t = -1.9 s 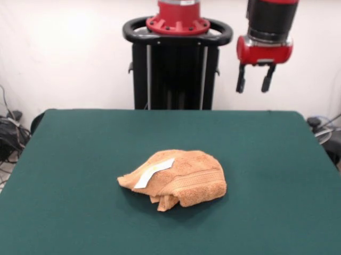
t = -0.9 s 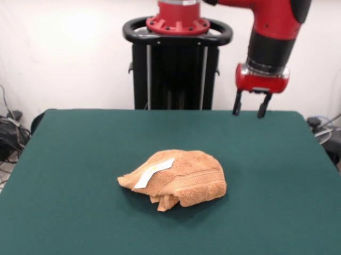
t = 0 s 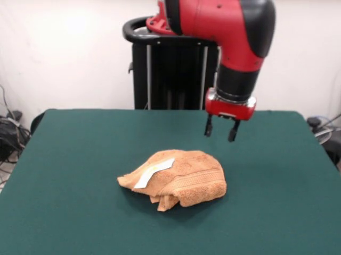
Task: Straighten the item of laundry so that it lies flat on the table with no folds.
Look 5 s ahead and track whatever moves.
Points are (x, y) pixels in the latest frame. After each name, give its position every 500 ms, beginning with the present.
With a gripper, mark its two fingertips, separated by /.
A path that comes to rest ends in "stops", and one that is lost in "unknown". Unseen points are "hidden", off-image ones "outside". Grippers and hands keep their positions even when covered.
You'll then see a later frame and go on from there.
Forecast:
orange towel: (177, 178) (177, 178) (177, 178) (176, 182) (171, 187) (166, 189) (161, 193) (159, 197) (160, 199) (165, 197) (166, 195)
gripper: (230, 138)/(214, 135) (219, 142)/(203, 138) (216, 149)/(200, 144) (215, 161)/(198, 156) (210, 168)/(193, 163) (203, 171)/(186, 166) (198, 170)/(181, 165) (194, 174)/(177, 168) (202, 184)/(184, 178) (204, 186)/(199, 184) (203, 183)/(203, 183)

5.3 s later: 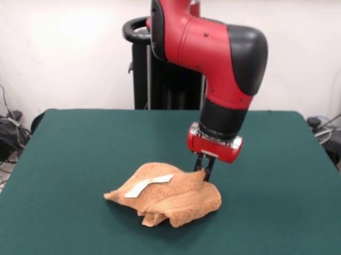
orange towel: (167, 194) (179, 169) (205, 150) (226, 143) (259, 131) (274, 116) (285, 102) (290, 88) (305, 74) (309, 71) (312, 66)
gripper: (202, 181)/(202, 181) (214, 128)/(214, 128) (230, 94)/(230, 94) (253, 84)/(253, 84) (290, 58)/(290, 58) (311, 33)/(311, 33) (308, 27)/(308, 27) (317, 2)/(317, 2) outside outside outside

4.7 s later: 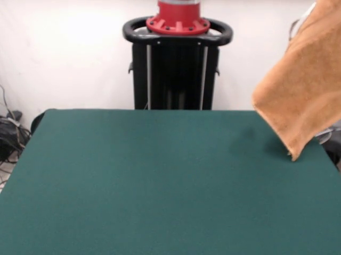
orange towel: (310, 70) (314, 64) (318, 61) (322, 68) (328, 75) (333, 79) (337, 84) (339, 93) (339, 120) (338, 126) (336, 131)

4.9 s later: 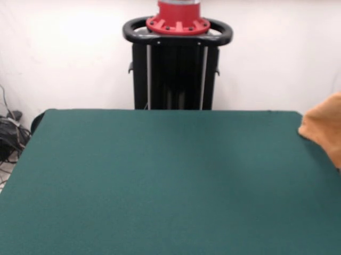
orange towel: (337, 130) (333, 135) (308, 155) (295, 170) (291, 182) (287, 191) (283, 194) (275, 198) (257, 204) (239, 209) (225, 214)
gripper: outside outside (298, 92)/(298, 92) (284, 107)/(284, 107) (278, 121)/(278, 121) (248, 145)/(248, 145) (227, 162)/(227, 162) (213, 176)/(213, 176) (190, 199)/(190, 199) (163, 220)/(163, 220) (152, 238)/(149, 234)

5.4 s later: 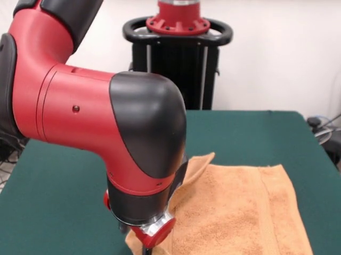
gripper: (145, 250)/(129, 234) (153, 239)/(135, 223) (196, 196)/(175, 182) (221, 159)/(199, 147) (238, 180)/(214, 170) (265, 186)/(240, 177) (267, 184)/(244, 176) (255, 185)/(234, 176) (244, 186)/(225, 177) (240, 189)/(222, 180) (259, 203)/(239, 194)

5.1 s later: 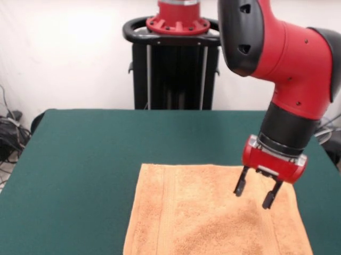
gripper: (260, 204)/(240, 195) (259, 202)/(240, 192) (256, 205)/(238, 195) (260, 212)/(242, 203) (260, 213)/(242, 203) (260, 212)/(242, 202) (254, 203)/(236, 192) (247, 196)/(229, 185) (243, 197)/(225, 186) (228, 199)/(211, 188) (202, 199)/(186, 187)

